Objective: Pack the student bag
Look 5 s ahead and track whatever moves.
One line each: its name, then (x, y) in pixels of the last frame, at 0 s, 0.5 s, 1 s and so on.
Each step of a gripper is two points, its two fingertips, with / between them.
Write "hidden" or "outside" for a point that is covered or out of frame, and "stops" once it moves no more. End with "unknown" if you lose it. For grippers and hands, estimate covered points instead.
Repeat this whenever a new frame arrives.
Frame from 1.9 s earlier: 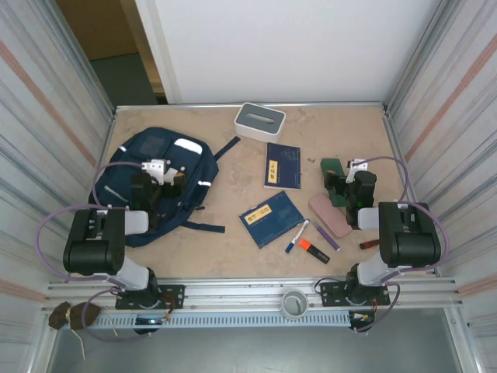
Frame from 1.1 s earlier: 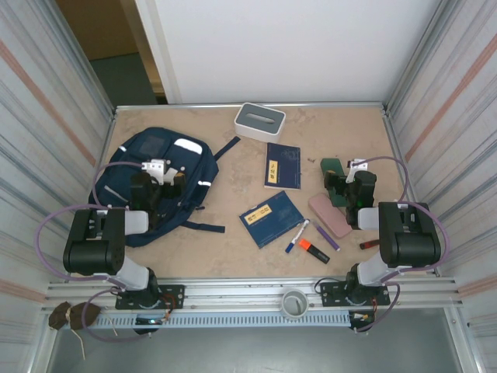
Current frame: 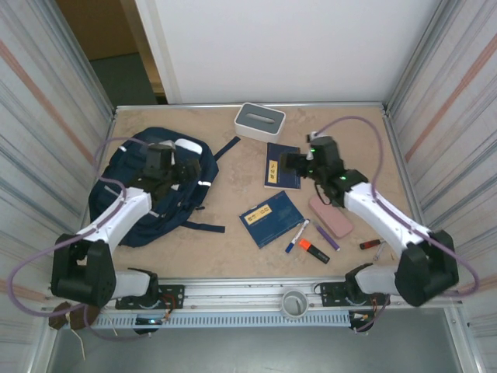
navy blue backpack: (153, 185) (153, 185) (171, 185) (186, 185) (187, 185) (193, 176) (194, 173) (191, 171) stops
left gripper: (200, 161)/(199, 174) (166, 182)/(172, 193) (208, 186)/(209, 197) (215, 185)/(215, 197) (202, 195)/(203, 205) (216, 182)/(213, 194) (228, 191)/(221, 201) (221, 189)/(216, 196) (209, 173)/(207, 180) (198, 160)/(199, 166) (200, 163)/(201, 167)
right gripper: (281, 155)/(280, 169) (206, 179)/(206, 191) (216, 164)/(216, 174) (234, 153)/(234, 163) (231, 180)/(231, 191) (244, 164)/(244, 173) (249, 158)/(249, 166) (248, 160)/(248, 168) (241, 164)/(241, 174) (234, 169)/(234, 179) (245, 175)/(245, 181)

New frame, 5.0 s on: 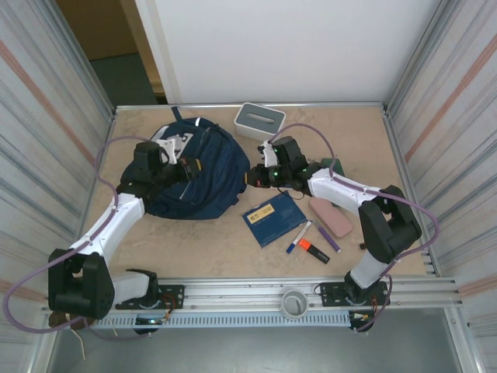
navy blue backpack: (188, 171) (187, 165) (189, 171) (174, 177) (162, 181) (160, 180) (162, 179) (162, 179) (163, 179) (172, 192) (179, 186)
left gripper: (200, 163)/(201, 167) (192, 153)/(193, 157) (196, 161)/(197, 165) (181, 150)/(183, 158) (180, 147)/(182, 158) (198, 154)/(197, 166) (203, 145)/(200, 158) (204, 145)/(201, 158) (201, 148)/(199, 155) (203, 162)/(200, 168) (208, 149)/(205, 158)
right gripper: (245, 175)/(245, 181) (256, 186)/(256, 194) (241, 164)/(240, 170) (208, 195)/(210, 203) (200, 201)/(202, 212) (225, 173)/(225, 183) (236, 179)/(236, 189) (236, 179)/(236, 189) (237, 181)/(237, 191) (241, 177)/(242, 187) (241, 171)/(240, 180)

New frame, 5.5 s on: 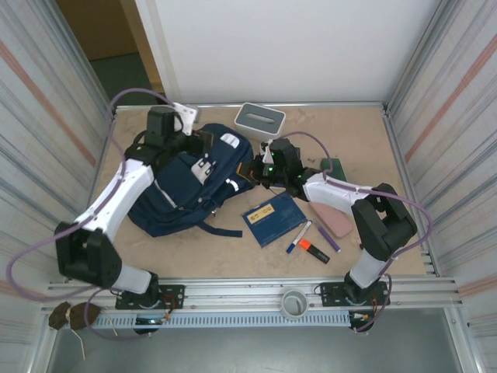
navy blue backpack: (186, 180) (187, 172) (188, 164) (188, 162) (187, 161) (210, 156) (213, 160) (214, 162) (216, 163) (219, 164) (222, 164)
white tissue box with grey lid: (259, 122) (259, 122) (259, 122) (260, 122) (260, 121) (276, 118) (281, 118) stops
left gripper: (213, 136)/(210, 148) (210, 167)/(207, 180) (206, 197)/(204, 212) (202, 196)/(200, 211) (196, 187)/(196, 203) (196, 191)/(195, 200) (196, 197)/(196, 205) (206, 197)/(207, 203) (204, 196)/(204, 200) (189, 191)/(190, 197) (187, 189)/(188, 194)
right gripper: (240, 164)/(237, 173) (235, 158)/(232, 164) (230, 151)/(228, 156) (228, 149)/(226, 154) (227, 148)/(224, 153) (252, 151)/(249, 155) (256, 158)/(254, 162) (261, 159)/(259, 170) (224, 196)/(232, 207) (229, 185)/(233, 193) (232, 182)/(234, 188)

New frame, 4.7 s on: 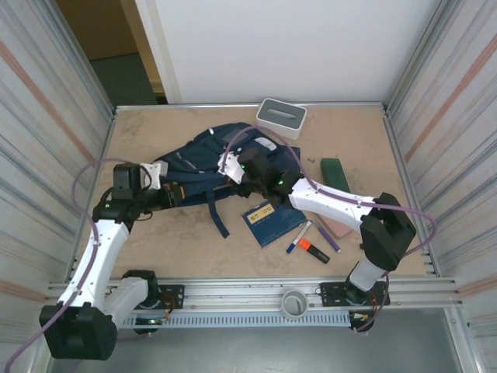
navy blue backpack: (221, 164) (223, 164) (223, 168) (206, 166) (210, 168) (210, 168) (197, 162) (175, 177) (177, 182) (178, 180) (190, 171)
left gripper: (183, 190)/(184, 195) (190, 189)/(191, 194) (196, 193)/(196, 197) (175, 185)/(176, 189) (171, 184)/(172, 188) (166, 183)/(166, 187) (158, 179)/(160, 183) (199, 182)/(199, 186) (207, 184)/(207, 188) (209, 185)/(209, 189) (200, 185)/(200, 189)
right gripper: (231, 181)/(234, 187) (232, 183)/(235, 188) (210, 178)/(212, 183) (212, 165)/(213, 170) (214, 172)/(215, 178) (214, 176)/(215, 181) (206, 166)/(207, 171) (222, 171)/(227, 180) (229, 170)/(220, 191) (222, 181)/(220, 190) (235, 180)/(235, 186)

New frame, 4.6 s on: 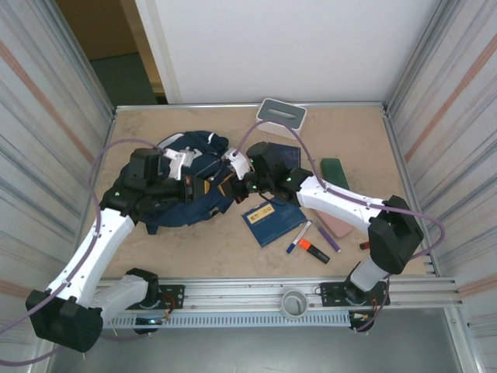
navy blue backpack: (178, 180) (193, 169) (204, 162) (211, 160) (215, 158) (215, 156) (211, 158) (206, 160) (202, 163) (199, 166) (199, 166)
left gripper: (209, 185)/(209, 189) (198, 185)/(198, 189) (195, 185)/(195, 189) (203, 184)/(203, 188) (208, 183)/(208, 187) (208, 183)/(208, 186) (196, 176)/(196, 183) (183, 169)/(185, 180) (190, 171)/(191, 183) (226, 184)/(222, 196) (231, 187)/(225, 197)
right gripper: (220, 184)/(220, 190) (238, 179)/(238, 185) (246, 179)/(247, 186) (237, 185)/(242, 194) (232, 189)/(237, 198) (230, 189)/(235, 197) (222, 196)/(226, 205) (214, 204)/(218, 213) (217, 205)/(221, 215) (237, 198)/(238, 207) (241, 197)/(242, 206)

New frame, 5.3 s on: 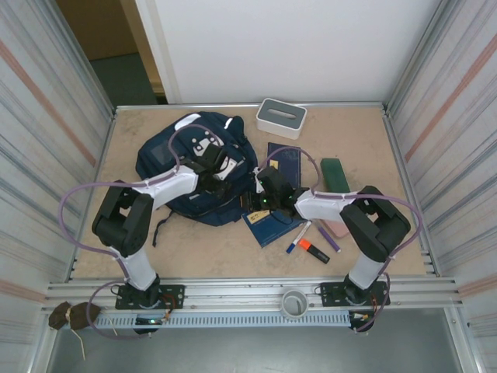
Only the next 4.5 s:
blue notebook with yellow label: (274, 219) (274, 219) (274, 220) (270, 222) (255, 230) (253, 233) (258, 231) (258, 217) (256, 207) (252, 204)
left gripper: (229, 187)/(223, 197) (228, 187)/(224, 198) (227, 187)/(225, 199) (226, 192)/(225, 206) (226, 221)/(226, 231) (228, 228)/(228, 237) (232, 221)/(231, 229) (236, 207)/(234, 213) (236, 199)/(234, 204) (233, 191)/(230, 195)
right gripper: (241, 197)/(242, 206) (252, 197)/(253, 206) (262, 197)/(263, 206) (268, 198)/(269, 207) (260, 205)/(261, 214) (260, 209)/(262, 216) (266, 209)/(268, 217) (265, 203)/(267, 209) (261, 200)/(263, 205) (258, 197)/(260, 202)

